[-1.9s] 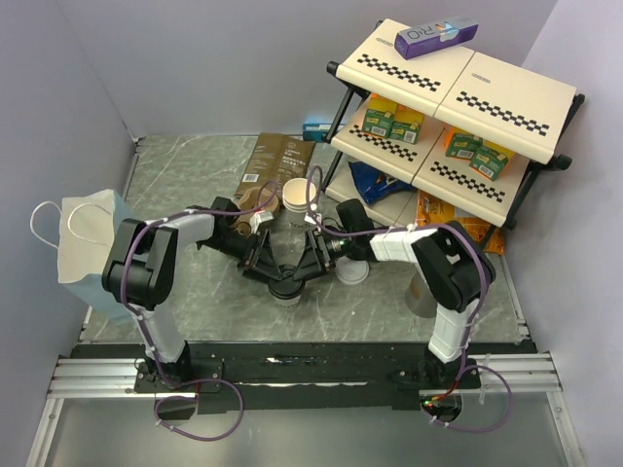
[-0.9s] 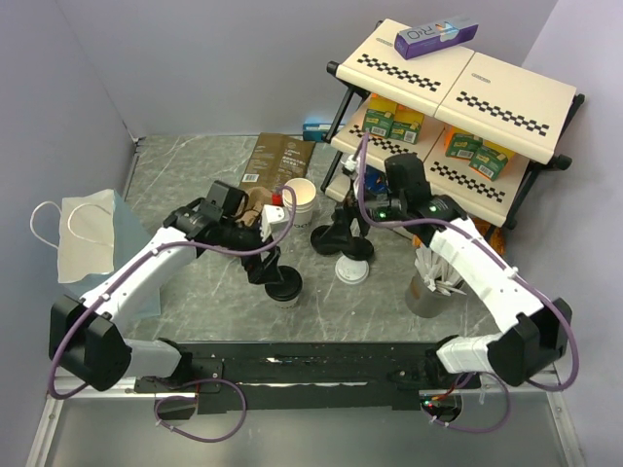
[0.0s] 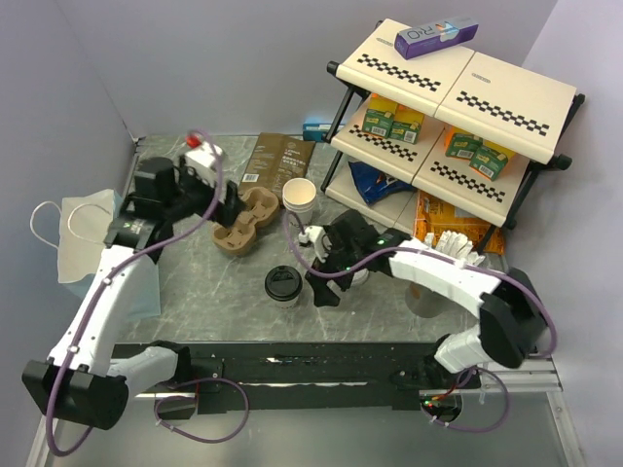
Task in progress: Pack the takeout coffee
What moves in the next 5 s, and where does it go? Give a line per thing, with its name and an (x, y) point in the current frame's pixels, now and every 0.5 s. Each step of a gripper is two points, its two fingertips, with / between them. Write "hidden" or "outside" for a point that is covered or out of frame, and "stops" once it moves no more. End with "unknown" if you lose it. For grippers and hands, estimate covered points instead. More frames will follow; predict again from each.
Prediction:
coffee cup with black lid: (284, 287) (280, 286) (270, 277) (258, 270) (245, 263) (213, 267) (193, 262) stops
robot's left gripper: (218, 186)/(247, 205) (179, 175)/(215, 190) (182, 183)/(217, 197) (183, 191)/(218, 204) (182, 192)/(217, 205) (182, 197)/(216, 210) (182, 199)/(216, 212) (185, 189)/(218, 204) (189, 175)/(220, 191) (228, 182)/(242, 196) (235, 199)/(246, 212)
robot's right gripper: (316, 303)/(326, 279) (292, 306)/(302, 281) (276, 299)/(292, 279) (256, 291)/(276, 275) (245, 287)/(259, 264) (214, 292)/(226, 268) (192, 287)/(206, 265) (210, 296)/(222, 271) (272, 269)/(285, 246) (332, 249)/(340, 219) (357, 244)/(369, 214)

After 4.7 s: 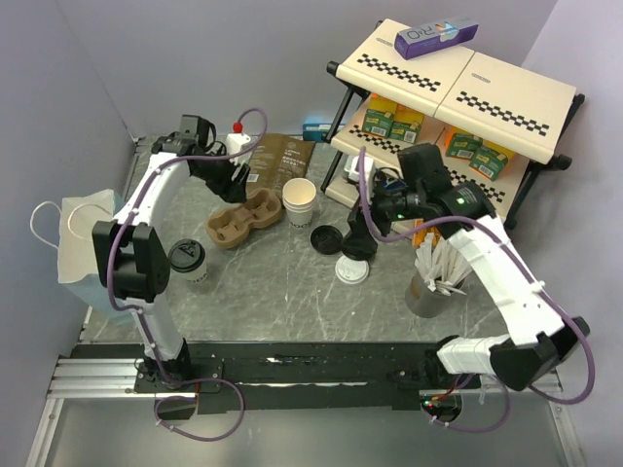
brown pulp cup carrier: (244, 216) (244, 216) (244, 216) (244, 216) (244, 216) (245, 218) (245, 212) (235, 183) (206, 150) (197, 197) (224, 288)
robot's left gripper: (234, 189)/(246, 201) (238, 207)/(250, 221) (241, 205)/(252, 218) (242, 205)/(252, 217) (243, 209)/(251, 218) (242, 212)/(251, 222) (244, 210)/(249, 215) (236, 182)/(242, 187) (197, 131)/(206, 137) (198, 176)/(206, 181) (224, 286)/(225, 294)
robot's right gripper: (343, 242)/(352, 211) (358, 241)/(372, 213) (359, 242)/(373, 216) (361, 242)/(375, 216) (360, 242)/(374, 217) (359, 242)/(373, 218) (359, 242)/(373, 217) (357, 223)/(376, 201) (325, 201)/(335, 179) (317, 211)/(328, 191) (324, 219)/(336, 198)

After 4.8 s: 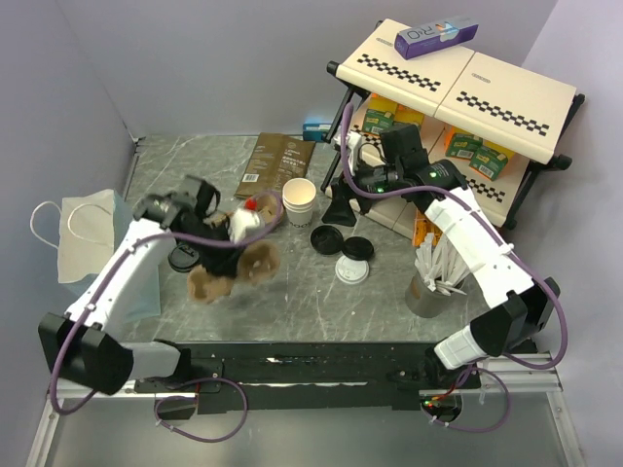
brown pulp cup carrier: (234, 272) (207, 316) stops
light blue paper bag: (107, 256) (107, 256) (107, 256) (107, 256) (107, 256) (107, 256) (107, 256) (102, 252) (82, 224) (88, 191) (126, 254)
robot's left gripper: (233, 268)/(235, 276) (207, 312)/(207, 321) (208, 302)/(206, 327) (150, 160)/(187, 183) (4, 161)/(60, 157) (23, 250)/(61, 237) (56, 259)/(69, 255) (59, 256)/(59, 256) (28, 207)/(28, 207) (29, 147)/(29, 147) (45, 87)/(45, 87)
robot's right gripper: (322, 219)/(334, 199) (326, 220)/(338, 199) (326, 222)/(338, 201) (326, 222)/(339, 202) (323, 224)/(335, 205) (319, 226)/(330, 209) (318, 226)/(329, 211) (318, 226)/(329, 210) (351, 189)/(358, 181) (412, 196)/(413, 195) (438, 210)/(439, 208)

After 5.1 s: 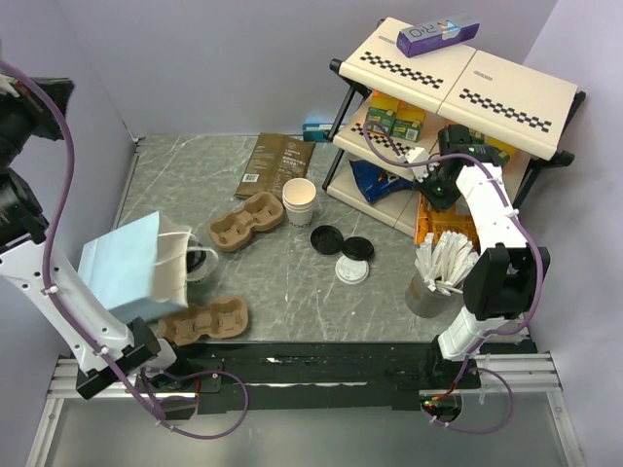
light blue paper bag: (135, 270) (136, 271) (134, 278) (132, 280) (125, 282) (120, 284) (117, 284) (112, 281) (111, 276) (139, 215) (175, 156)
robot's left gripper: (70, 80)/(70, 80) (65, 119)/(104, 122) (123, 217)/(162, 222) (130, 262)/(167, 274) (115, 260)/(125, 263) (107, 257)/(146, 269) (113, 275)/(147, 287) (105, 274)/(113, 277) (103, 280)/(103, 280) (96, 219)/(96, 219) (144, 152)/(144, 152)
robot's right gripper: (437, 211)/(438, 210) (379, 217)/(385, 207) (346, 220)/(353, 205) (341, 218)/(349, 203) (339, 219)/(347, 205) (337, 218)/(345, 204) (336, 218)/(344, 204) (333, 219)/(341, 205) (332, 219)/(340, 205) (331, 213)/(339, 199) (341, 197)/(351, 184)

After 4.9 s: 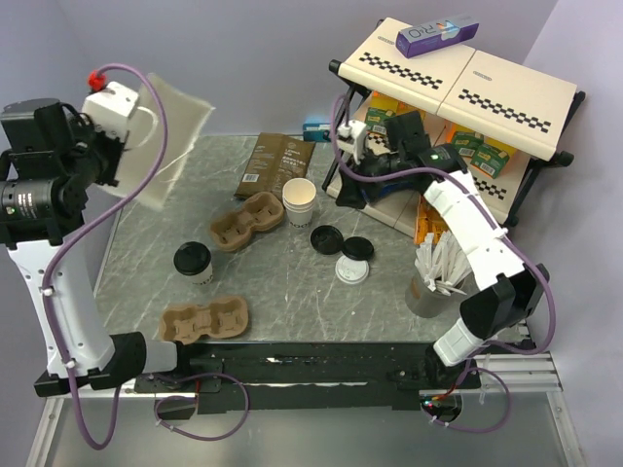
light blue paper bag: (154, 141) (279, 226) (293, 248) (304, 266) (304, 264) (309, 273) (313, 279) (316, 282) (316, 275) stops
robot's left gripper: (116, 152)/(116, 152) (240, 198)/(240, 198) (276, 235)/(276, 235) (278, 240)/(278, 240) (272, 242)/(272, 242) (273, 258)/(273, 260) (278, 252)/(279, 265) (278, 241)/(281, 261) (279, 236)/(283, 256) stops
robot's right gripper: (336, 203)/(345, 189) (362, 185)/(378, 170) (365, 206)/(378, 186) (341, 239)/(343, 208) (327, 245)/(325, 216) (332, 249)/(332, 216) (322, 246)/(319, 214) (329, 258)/(326, 226) (340, 275)/(339, 247) (341, 266)/(342, 241) (344, 264)/(343, 236)

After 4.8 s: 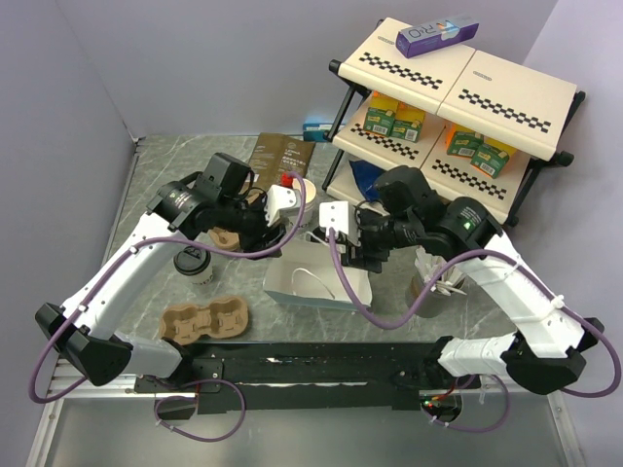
light blue paper bag: (317, 273) (317, 273) (317, 272) (311, 266) (304, 259) (301, 261) (300, 263) (300, 260) (300, 258) (298, 263) (296, 266)
robot's left gripper: (278, 235)/(282, 255) (277, 235)/(281, 255) (276, 234)/(281, 254) (202, 196)/(224, 232) (181, 252)/(207, 276) (184, 251)/(212, 272) (186, 250)/(214, 270) (187, 249)/(215, 269) (178, 248)/(206, 269) (183, 270)/(203, 298) (191, 304)/(197, 329)
robot's right gripper: (345, 263)/(345, 235) (344, 261)/(344, 237) (348, 252)/(348, 247) (345, 248)/(345, 248) (339, 232)/(339, 232) (335, 238)/(339, 225) (329, 255)/(333, 231) (318, 240)/(321, 228) (316, 229)/(316, 229) (316, 232)/(316, 232) (317, 235)/(317, 235)

